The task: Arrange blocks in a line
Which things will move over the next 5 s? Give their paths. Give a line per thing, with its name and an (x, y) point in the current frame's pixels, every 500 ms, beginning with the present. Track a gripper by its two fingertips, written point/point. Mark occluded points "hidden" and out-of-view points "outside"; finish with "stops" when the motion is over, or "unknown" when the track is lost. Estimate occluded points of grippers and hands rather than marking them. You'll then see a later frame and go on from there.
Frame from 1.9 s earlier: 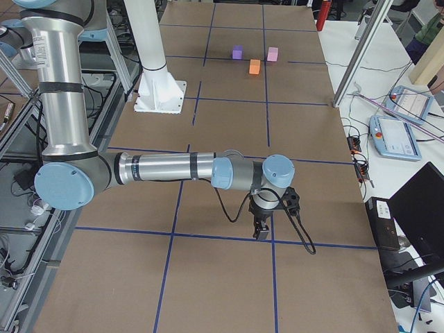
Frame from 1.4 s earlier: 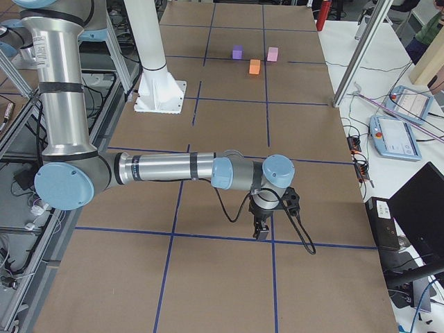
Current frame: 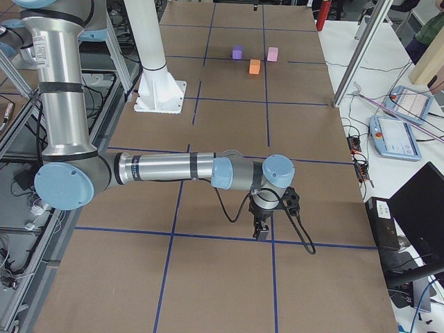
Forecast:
orange block: (255, 67) (255, 67) (255, 67) (255, 67) (255, 67) (255, 67) (255, 67) (255, 67) (255, 67) (255, 66) (258, 58)
robot's left gripper: (252, 8)/(251, 13) (257, 25)/(257, 30) (254, 45)/(254, 50) (254, 55)/(254, 61) (252, 60)/(252, 66) (249, 63)/(249, 70) (249, 64)/(249, 71) (250, 65)/(250, 72) stops

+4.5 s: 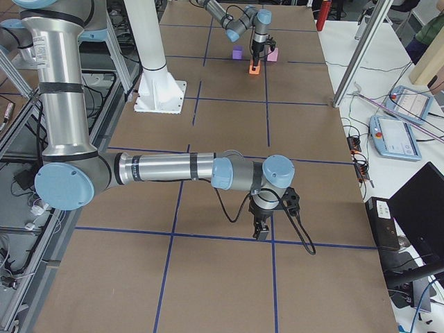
orange block: (255, 67) (258, 58) (261, 50) (264, 42) (261, 44) (259, 46) (257, 48) (256, 50) stops
robot's left gripper: (250, 66)/(250, 73) (251, 68)/(251, 72) (259, 57)/(260, 61) (260, 43)/(260, 47) (257, 42)/(256, 46) (254, 47)/(253, 51) (253, 50)/(252, 54) (252, 51)/(251, 55) stops

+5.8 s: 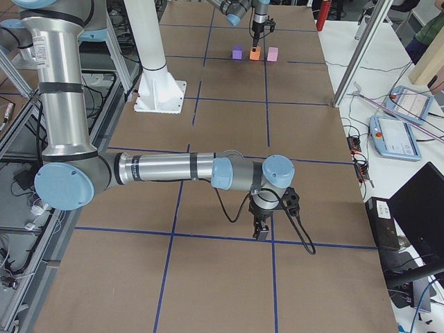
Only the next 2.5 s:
robot's left gripper: (252, 47)/(251, 53) (259, 27)/(260, 33) (260, 4)/(259, 10) outside/(250, 1) outside/(241, 3) outside

